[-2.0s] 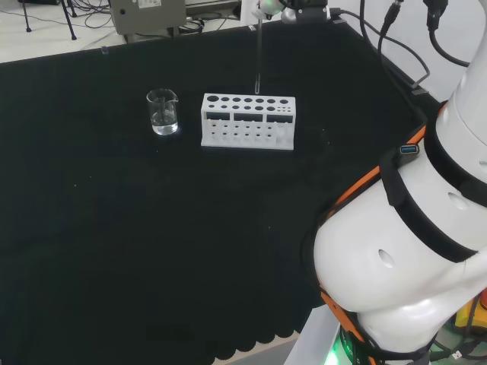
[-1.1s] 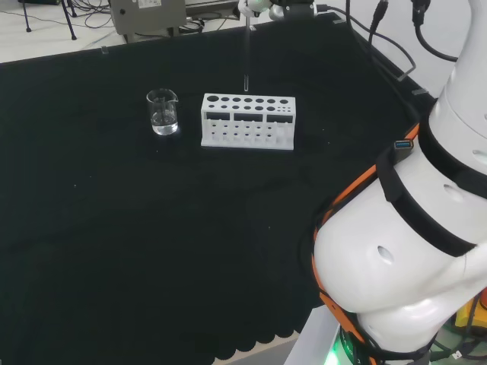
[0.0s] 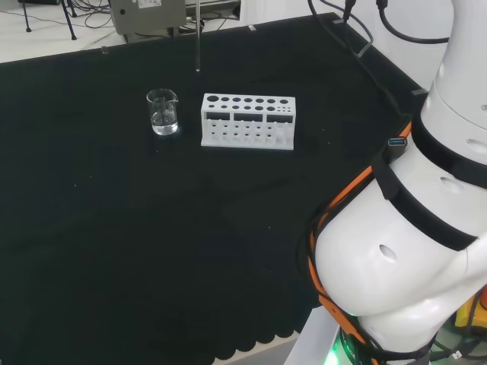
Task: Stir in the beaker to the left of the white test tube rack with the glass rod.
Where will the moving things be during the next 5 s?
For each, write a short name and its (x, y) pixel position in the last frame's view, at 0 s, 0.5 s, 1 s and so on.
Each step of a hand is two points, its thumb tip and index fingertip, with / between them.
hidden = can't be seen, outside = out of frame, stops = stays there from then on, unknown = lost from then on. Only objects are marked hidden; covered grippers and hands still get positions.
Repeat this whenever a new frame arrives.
glass rod: (198, 25) (190, 28) (180, 30) (170, 33) (164, 38) (164, 45) (164, 52) (164, 59) (164, 66) (165, 73) (167, 76)
five-fingered robot hand: outside outside outside outside outside outside outside (165, 22)/(158, 18) (166, 30)/(159, 26) (166, 39)/(160, 34) (169, 42)/(162, 37)

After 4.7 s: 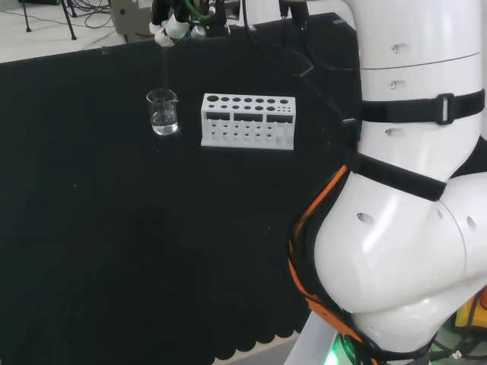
glass rod: (165, 76) (168, 77) (172, 77) (172, 75) (166, 74) (161, 78) (170, 76) (163, 75) (151, 79) (158, 77) (165, 75)
five-fingered robot hand: (167, 42)/(160, 37) (170, 42)/(163, 38) (174, 42)/(167, 38) (174, 40)/(167, 36) (167, 39)/(160, 35) (162, 43)/(154, 38) (172, 41)/(164, 37) (164, 40)/(157, 36) (151, 43)/(143, 38) (158, 41)/(150, 37) (165, 39)/(158, 35)

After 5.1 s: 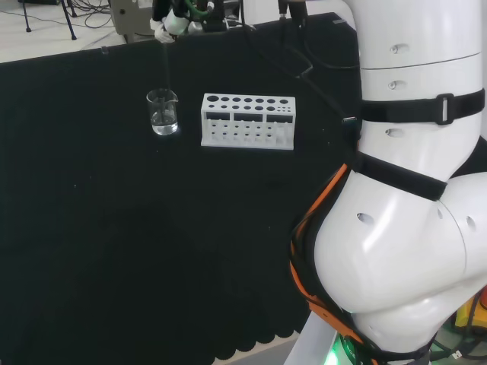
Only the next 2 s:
robot's hand: (168, 32) (154, 35) (167, 34) (174, 36) (161, 30)

